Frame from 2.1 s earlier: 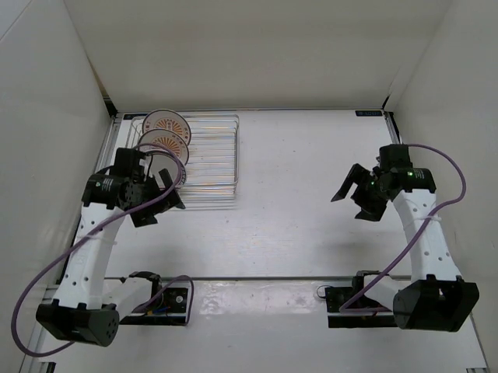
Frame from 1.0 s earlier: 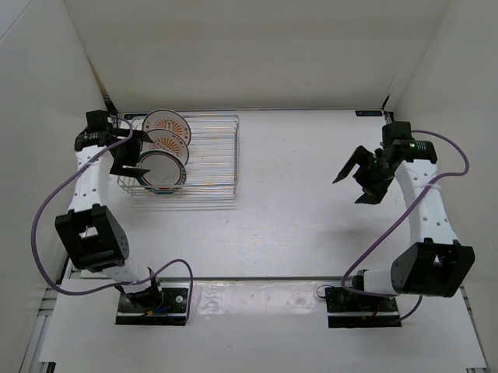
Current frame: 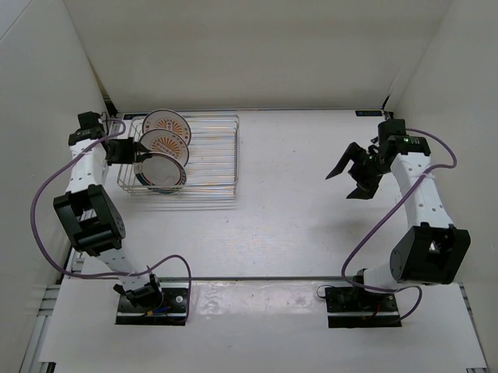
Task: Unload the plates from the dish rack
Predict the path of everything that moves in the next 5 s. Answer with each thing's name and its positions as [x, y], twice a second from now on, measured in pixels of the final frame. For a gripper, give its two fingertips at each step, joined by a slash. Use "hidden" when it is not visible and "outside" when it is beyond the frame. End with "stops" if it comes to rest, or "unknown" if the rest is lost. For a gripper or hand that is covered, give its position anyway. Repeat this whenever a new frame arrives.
green-rimmed white plate: [160, 173] [157, 168] [138, 129] [152, 184] [143, 234] [143, 237] stops
robot's left gripper: [150, 156]/[150, 153] [148, 154]/[148, 153] [124, 106]/[124, 105] [160, 172]/[160, 172] [162, 218]/[163, 218] [159, 225]/[163, 223] [156, 216]/[169, 209] [147, 175]/[159, 159] [160, 147]/[161, 127] [153, 135]/[153, 115] [159, 137]/[160, 127]
robot's right gripper: [328, 178]/[347, 196] [325, 176]/[344, 194] [324, 175]/[342, 193] [319, 179]/[336, 198] stops

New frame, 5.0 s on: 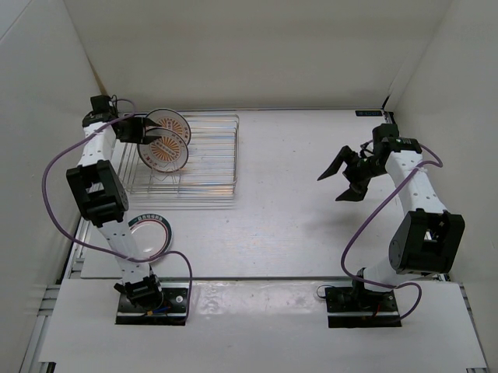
orange sunburst plate: [163, 150] [163, 147] [162, 128] [176, 111] [220, 153] [231, 164] [241, 169] [235, 162] [242, 177] [250, 201] [253, 237]
orange sunburst plate: [167, 131] [167, 129] [168, 127] [168, 127] [168, 126] [174, 131] [185, 139] stops
wire dish rack: [181, 155] [180, 154] [180, 152] [180, 152] [180, 152] [187, 156] [201, 165] stops
robot's left gripper: [159, 137]/[160, 127] [159, 133]/[159, 128] [151, 112]/[150, 109] [182, 109]/[183, 108] [239, 169]/[240, 169] [234, 153]/[234, 152] [241, 151]/[241, 150] [236, 141]/[237, 140] [240, 149]/[240, 147] [212, 145]/[219, 113] [157, 159]/[172, 135]
robot's right gripper: [319, 180]/[335, 198] [319, 178]/[336, 197] [320, 178]/[336, 197] [320, 173]/[337, 191] [304, 167]/[320, 182] [285, 173]/[305, 173] [258, 170]/[277, 161] [249, 173]/[265, 164] [260, 167]/[260, 167] [268, 175]/[268, 175] [275, 232]/[275, 232]

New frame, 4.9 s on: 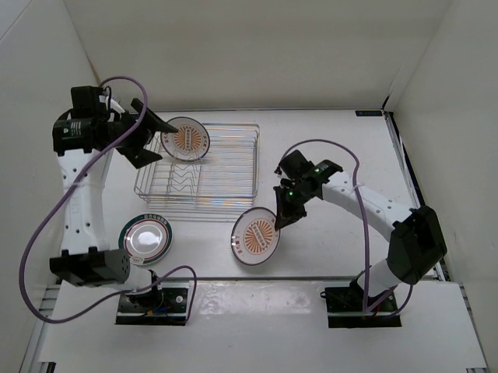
orange sunburst plate: [255, 236] [241, 242] stops
orange sunburst plate: [185, 139] [185, 139] [185, 139] [185, 139] [185, 139] [185, 139] [185, 139] [185, 138] [185, 133] [195, 124] [226, 152]
robot's left gripper: [161, 155]/[175, 130] [147, 166]/[165, 143] [148, 167]/[166, 145] [145, 167]/[163, 145] [139, 169]/[159, 148] [133, 170]/[155, 150] [132, 171]/[154, 152] [131, 171]/[154, 152] [132, 171]/[154, 152] [138, 175]/[159, 155] [141, 170]/[161, 149]
robot's right gripper: [276, 228]/[276, 228] [262, 239]/[262, 239] [255, 223]/[273, 227] [223, 133]/[241, 123] [209, 135]/[223, 128] [201, 130]/[213, 126] [201, 134]/[207, 132] [202, 133]/[204, 132] [203, 132]/[204, 132] [207, 101]/[207, 101] [250, 145]/[250, 145]

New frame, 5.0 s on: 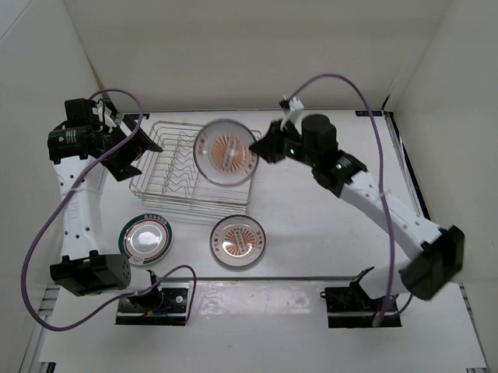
orange sunburst plate: [226, 152] [252, 237] [243, 239] [239, 241] stops
wire dish rack: [197, 166] [197, 166] [197, 166] [197, 166] [197, 166] [197, 166] [192, 166] [187, 163] [185, 152] [187, 148] [191, 148]
robot's left gripper: [141, 170]/[161, 149] [145, 154]/[162, 133] [145, 154]/[163, 133] [145, 154]/[163, 133] [145, 153]/[163, 131] [145, 163]/[163, 142] [142, 186]/[159, 163] [135, 186]/[151, 162] [132, 179]/[147, 155] [131, 177]/[147, 153] [129, 174]/[145, 150]
robot's right gripper: [250, 146]/[250, 146] [273, 228]/[273, 228] [263, 230]/[263, 230] [252, 226]/[268, 223] [257, 189]/[266, 188] [251, 181]/[264, 180] [248, 171]/[250, 171] [243, 162]/[244, 162] [238, 154]/[239, 154] [236, 145]/[242, 148] [233, 132]/[250, 141]

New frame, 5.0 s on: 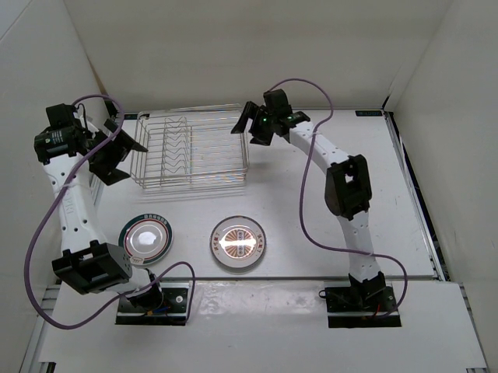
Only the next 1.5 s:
robot's left gripper: [129, 174]/[145, 150] [132, 175]/[148, 151] [138, 191]/[159, 171] [139, 225]/[165, 217]
robot's right gripper: [233, 132]/[250, 141] [254, 152]/[268, 158] [248, 163]/[267, 171] [305, 181]/[332, 188]

